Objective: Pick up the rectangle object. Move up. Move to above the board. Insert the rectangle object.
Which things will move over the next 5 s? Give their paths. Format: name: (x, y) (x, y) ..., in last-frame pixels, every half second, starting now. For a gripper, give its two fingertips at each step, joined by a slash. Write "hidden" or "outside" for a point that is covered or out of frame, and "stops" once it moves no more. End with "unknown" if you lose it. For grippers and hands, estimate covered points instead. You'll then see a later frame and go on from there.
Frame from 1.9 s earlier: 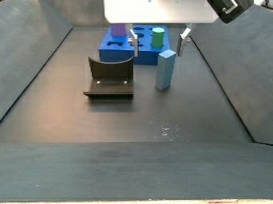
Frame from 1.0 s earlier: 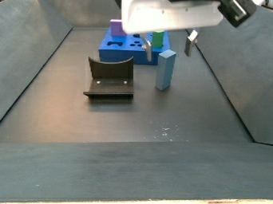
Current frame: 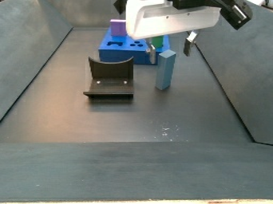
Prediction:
light blue rectangular block: (165, 70) (165, 70) (166, 70) (169, 69) (171, 68) stops
white robot gripper: (153, 63)/(186, 55) (156, 67)/(186, 56) (160, 70)/(185, 58) (163, 72)/(182, 62) (167, 73)/(180, 66) stops

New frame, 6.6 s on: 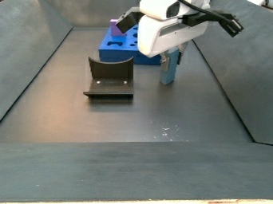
light blue rectangular block: (170, 65) (178, 51) (188, 31) (197, 7) (204, 0) (188, 0) (167, 0) (155, 0) (149, 0) (139, 0) (129, 0)
white robot gripper: (165, 71)/(178, 64) (174, 56)/(187, 49) (182, 38)/(197, 31) (192, 12)/(208, 6) outside outside outside outside outside outside outside

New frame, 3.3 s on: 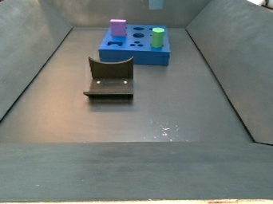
light blue rectangular block: (157, 0) (153, 0) (144, 0) (133, 0) (126, 1) (120, 2) (120, 2) (119, 3) (118, 3) (121, 11) (121, 12)
white robot gripper: outside outside outside outside outside (114, 3)/(127, 3) (113, 3)/(126, 3) (113, 3)/(126, 4) (112, 4)/(125, 4) (114, 11)/(128, 12) (115, 12)/(128, 12)

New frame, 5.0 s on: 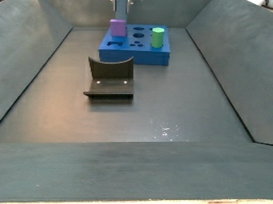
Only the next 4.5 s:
light blue rectangular block: (121, 12) (121, 12) (121, 13) (120, 14) (119, 15) (118, 15) (118, 15) (120, 14) (119, 21) (115, 28)
white robot gripper: (115, 12)/(128, 12) (115, 12)/(128, 13) (114, 13)/(128, 14) (114, 14)/(127, 15) (113, 16)/(126, 17) (112, 16)/(125, 16) (111, 15)/(125, 16) (113, 15)/(126, 16) (112, 22)/(125, 22) (108, 29)/(121, 29)

